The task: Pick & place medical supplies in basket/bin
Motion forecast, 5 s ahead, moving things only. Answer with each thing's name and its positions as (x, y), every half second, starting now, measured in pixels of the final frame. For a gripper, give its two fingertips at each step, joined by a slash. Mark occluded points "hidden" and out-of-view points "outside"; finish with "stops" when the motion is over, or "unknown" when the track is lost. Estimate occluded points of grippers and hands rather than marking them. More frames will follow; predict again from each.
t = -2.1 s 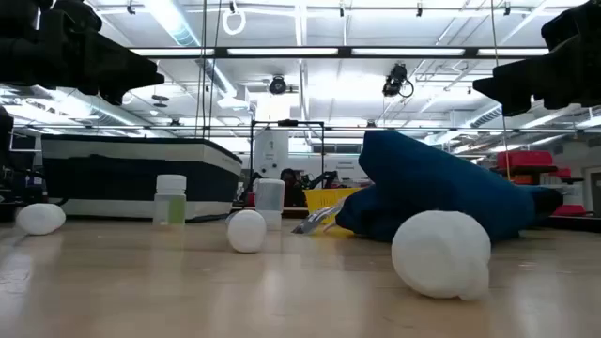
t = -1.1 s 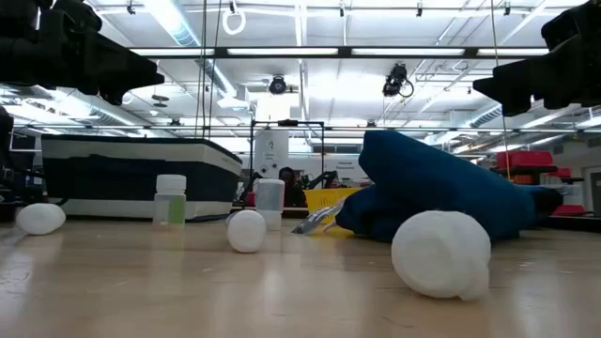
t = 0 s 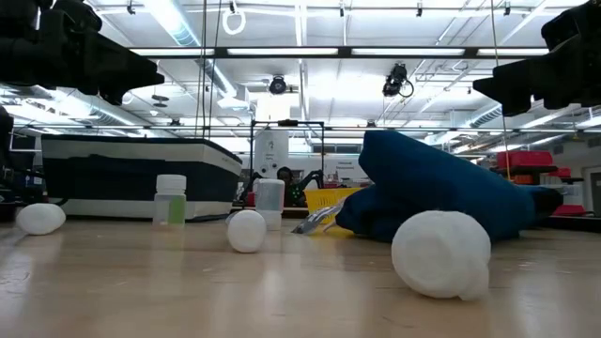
robot's left gripper: (164, 78)/(157, 68) (164, 78)/(157, 68) (164, 78)/(157, 68) (164, 78)/(157, 65) (164, 63)/(155, 44) (164, 58)/(156, 38) (167, 69)/(155, 50) (170, 74)/(159, 58) (168, 71)/(156, 54) stops
robot's right gripper: (491, 76)/(472, 87) (491, 76)/(472, 87) (491, 76)/(472, 87) (491, 82)/(472, 82) (491, 74)/(473, 75) (481, 54)/(468, 74) (471, 78)/(459, 97) (421, 106)/(411, 111) (421, 101)/(399, 106) (445, 99)/(406, 105) (459, 108)/(401, 124)

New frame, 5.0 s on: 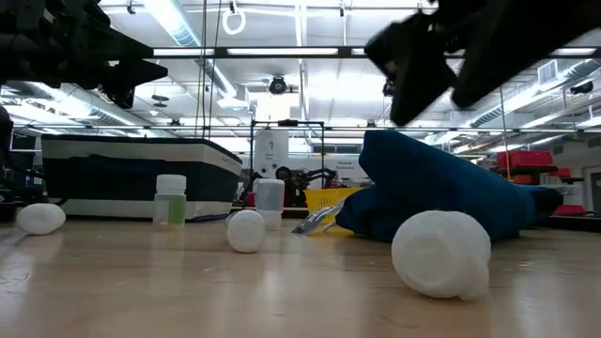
white gauze roll: (440, 254) (440, 254) (442, 250) (445, 245) (492, 178) (552, 69) hidden hidden hidden hidden hidden
robot's right gripper: (459, 108)/(401, 124) (497, 181)/(416, 188) (497, 276)/(416, 257) (470, 272)/(456, 268) (480, 172)/(466, 172) (558, 53)/(545, 57) outside outside outside outside outside

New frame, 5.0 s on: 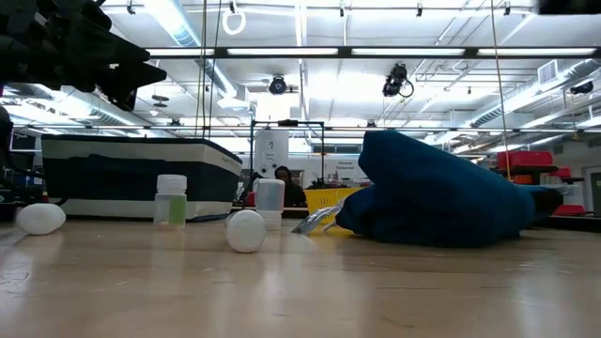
white gauze roll: (40, 219) (40, 219) (40, 219) (42, 219) (47, 218) (85, 180) (175, 89) (205, 27) (225, 29) (234, 23) (245, 28)
robot's left gripper: (165, 74)/(148, 56) (163, 114)/(144, 99) (130, 137)/(97, 127) (75, 205)/(22, 211) (60, 225)/(20, 232) (80, 212)/(72, 213) (187, 92)/(182, 91) (219, 37)/(215, 33) (235, 40)/(233, 37) (243, 32)/(241, 28) (254, 33)/(253, 29)
robot's right gripper: outside outside/(363, 27) (365, 50)/(352, 65) (367, 51)/(353, 65) (367, 49)/(353, 64) (367, 49)/(352, 64) (332, 6)/(322, 27) outside/(293, 3) outside/(279, 19) (273, 1)/(277, 27) outside/(276, 17)

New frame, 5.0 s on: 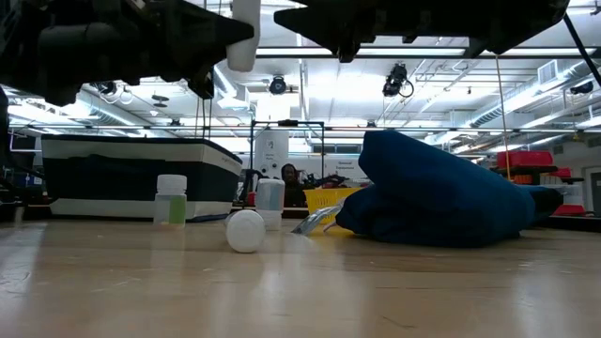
white gauze roll: (245, 28) (252, 20) (256, 19) (256, 22) (256, 27) (272, 32) (349, 35) (426, 39) (526, 45) hidden hidden
robot's left gripper: (254, 33)/(253, 29) (263, 24)/(262, 20) (265, 24)/(263, 20) (266, 27)/(264, 23) (265, 28)/(264, 24) (263, 69)/(247, 50) (246, 126)/(211, 108) (241, 136)/(206, 121) stops
robot's right gripper: outside/(276, 17) outside/(276, 10) outside outside/(253, 13) (249, 2)/(249, 6) (249, 9)/(250, 13) (256, 27)/(256, 31) (341, 33)/(339, 37) (543, 50)/(537, 55) outside outside

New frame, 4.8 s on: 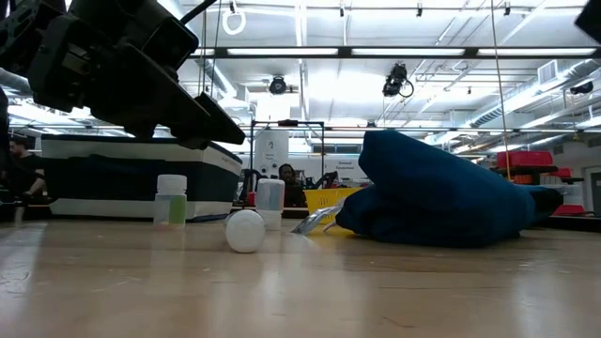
white gauze roll: (246, 231) (246, 231) (246, 231) (246, 231) (246, 231) (246, 231) (246, 231) (244, 230) (240, 228) (236, 225) (239, 176)
robot's left gripper: (241, 136)/(206, 120) (241, 136)/(206, 120) (238, 135)/(199, 116) (237, 135)/(197, 115) (238, 135)/(199, 116) (230, 137)/(183, 116) (242, 153)/(192, 166) (262, 206)/(206, 238) (260, 223)/(229, 239) (224, 237)/(218, 241) (265, 161)/(258, 162)
robot's right gripper: outside outside outside outside (485, 12)/(477, 21) outside outside outside outside outside outside

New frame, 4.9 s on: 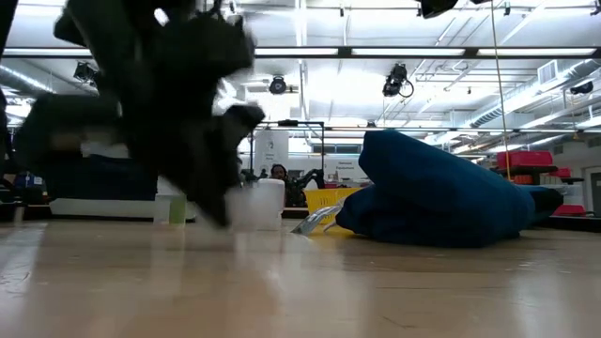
white gauze roll: (236, 208) (251, 45) (254, 31) (261, 19) (279, 17) (293, 20) (298, 28) (322, 38) (452, 43) (595, 34) hidden
robot's left gripper: (241, 206)/(234, 209) (254, 63)/(250, 59) (261, 58)/(259, 55) (263, 40)/(262, 36) (290, 30)/(289, 25) (295, 32)/(294, 28) (289, 50)/(282, 31) (255, 106)/(236, 87) (251, 105)/(228, 84) stops
robot's right gripper: outside outside (302, 17)/(306, 40) outside/(285, 16) outside/(276, 23) (274, 4)/(275, 10) (275, 7)/(275, 11) (291, 27)/(290, 32) (419, 57)/(417, 62) outside outside

